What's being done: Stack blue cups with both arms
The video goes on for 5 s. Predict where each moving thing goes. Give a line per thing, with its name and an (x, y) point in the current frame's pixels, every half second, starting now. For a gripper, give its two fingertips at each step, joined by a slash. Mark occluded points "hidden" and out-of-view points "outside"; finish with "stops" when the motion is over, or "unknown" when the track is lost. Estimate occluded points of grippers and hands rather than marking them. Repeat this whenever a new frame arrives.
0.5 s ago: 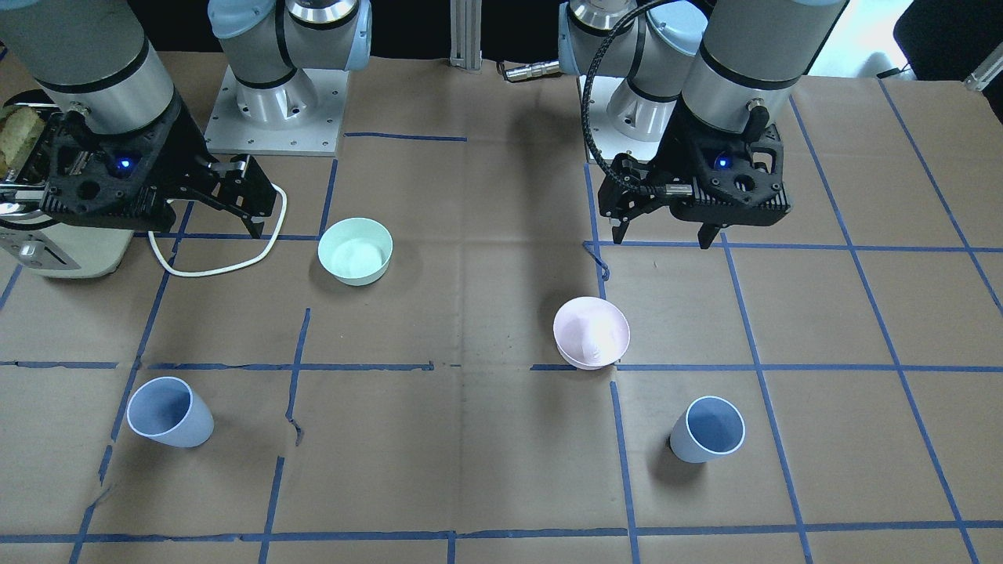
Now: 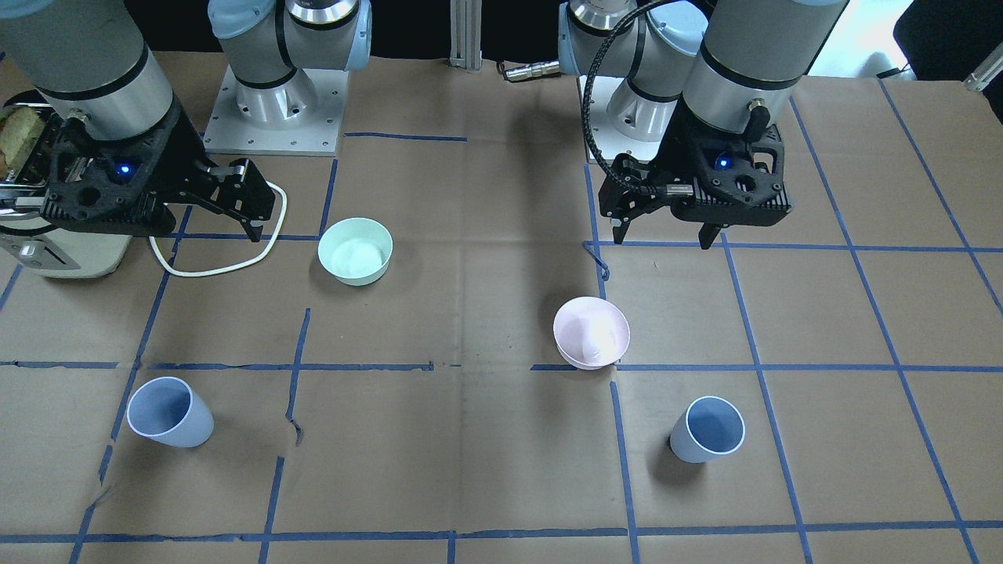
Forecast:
light blue cup: (169, 412) (169, 412) (169, 412) (169, 412) (169, 412) (169, 412) (170, 412) (170, 398) (162, 357) (154, 315) (148, 281)
blue cup: (707, 429) (707, 429) (707, 429) (707, 429) (707, 429) (707, 429) (706, 430) (678, 432) (601, 432) (524, 432) (459, 432)
robot's left gripper: (698, 243)/(620, 238) (698, 243)/(620, 238) (707, 253)/(630, 249) (733, 327)/(659, 326) (717, 404)/(649, 402) (710, 422)/(647, 422) (695, 428)/(658, 428) (677, 435)/(674, 435) (573, 443)/(570, 443) (456, 434)/(454, 435) (444, 422)/(425, 424)
robot's right gripper: (256, 237)/(173, 231) (233, 253)/(149, 251) (142, 299)/(56, 303) (98, 343)/(14, 350) (125, 389)/(52, 391) (152, 400)/(85, 399) (152, 408)/(110, 408) (139, 407)/(137, 407) (119, 340)/(116, 340) (112, 280)/(109, 280) (113, 277)/(110, 277)

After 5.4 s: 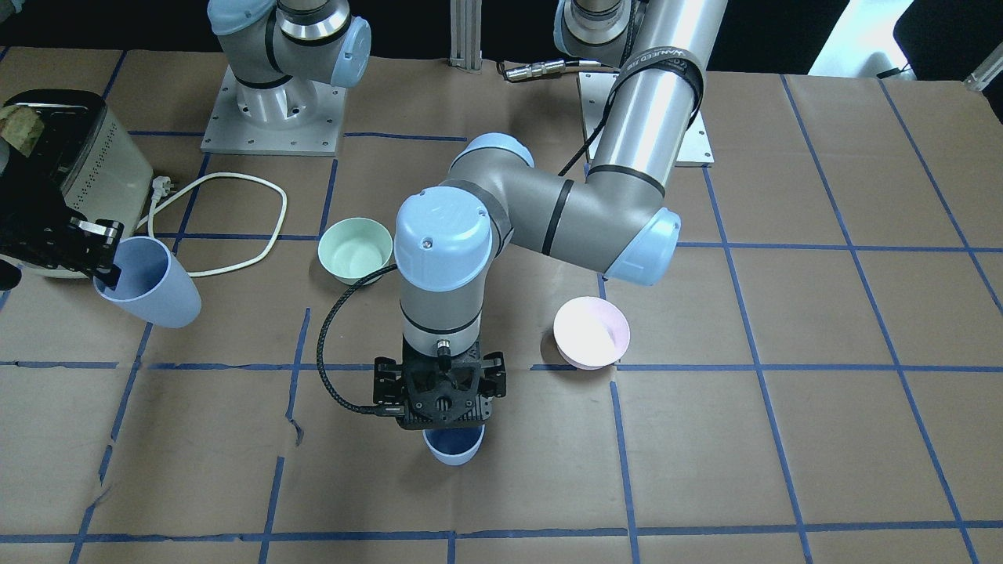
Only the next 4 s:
light blue cup: (149, 282) (229, 314) (309, 347) (389, 379) (419, 397) (440, 412) (453, 420) stops
robot's left gripper: (471, 409)/(408, 413) (551, 355)/(475, 356) (660, 258)/(580, 253) (698, 223)/(621, 220) (710, 210)/(633, 209) stops
robot's right gripper: (114, 279)/(111, 279) (131, 284)/(128, 284) (220, 310)/(217, 309) (351, 367)/(347, 366) (415, 385)/(412, 384) (422, 403)/(419, 403) (428, 418)/(419, 415) (439, 416)/(384, 399) (367, 327)/(289, 308)

